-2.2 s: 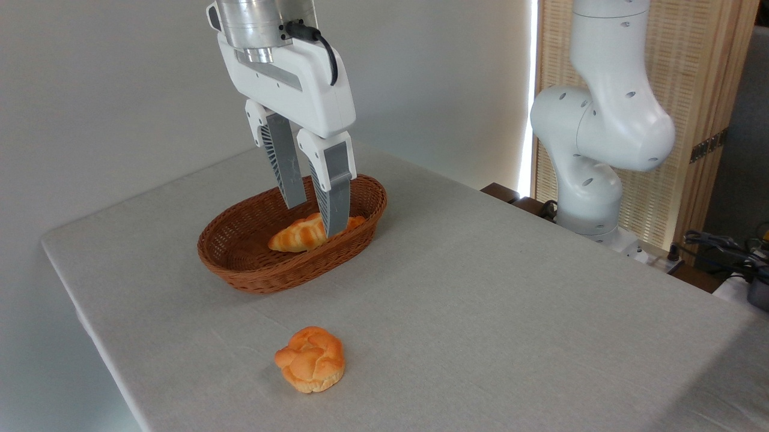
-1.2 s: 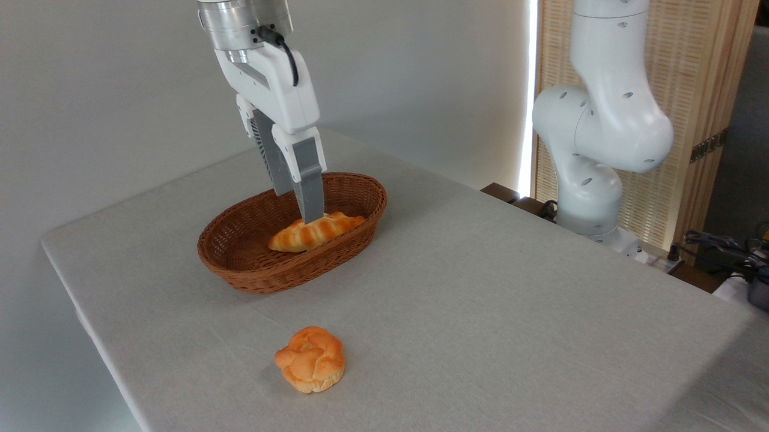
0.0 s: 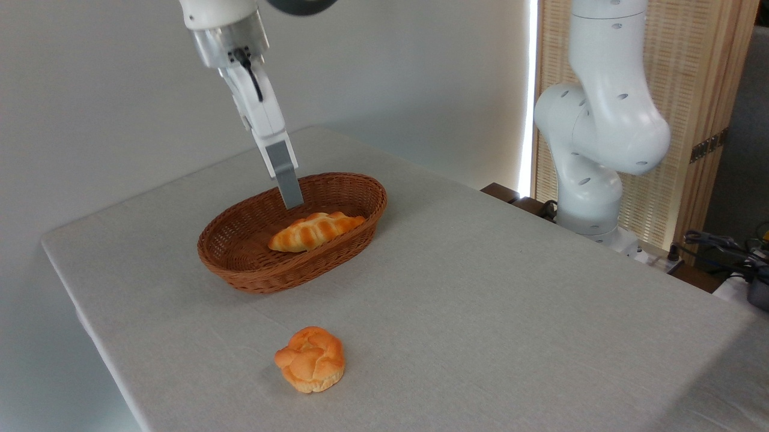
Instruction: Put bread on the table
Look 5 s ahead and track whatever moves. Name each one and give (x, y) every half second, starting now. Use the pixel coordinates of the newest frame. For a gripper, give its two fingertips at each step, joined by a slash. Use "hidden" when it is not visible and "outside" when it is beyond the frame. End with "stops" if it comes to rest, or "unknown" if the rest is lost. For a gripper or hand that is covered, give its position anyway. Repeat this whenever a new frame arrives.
long golden croissant-shaped bread: (314, 233) (314, 233) (314, 233) (314, 231) (316, 227) (317, 222) (317, 226) (316, 230) (306, 229) (296, 216) (329, 221)
white gripper with grey fingers: (294, 208)/(276, 178) (305, 221)/(289, 193) (317, 235)/(301, 208) (323, 243)/(310, 219) (323, 242)/(314, 224) (323, 241)/(317, 228) (324, 241)/(318, 230) (326, 241)/(320, 230) (314, 236)/(309, 227) (304, 222)/(299, 213) (339, 226)/(331, 217)

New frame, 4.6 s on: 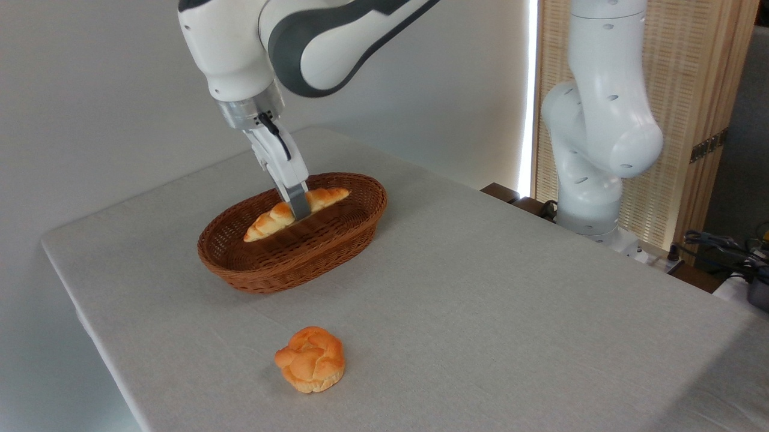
long golden croissant-shaped bread: (294, 212) (337, 223) (379, 254) (405, 276) (409, 280) (415, 288) (417, 294) stops
white gripper with grey fingers: (303, 218)/(297, 210) (348, 227)/(340, 219) (388, 259)/(379, 249) (412, 283)/(402, 271) (418, 289)/(400, 268) (424, 291)/(392, 255) (419, 277)/(384, 240) (379, 235)/(341, 196) (354, 230)/(321, 191) (345, 228)/(309, 194) (339, 225)/(303, 195)

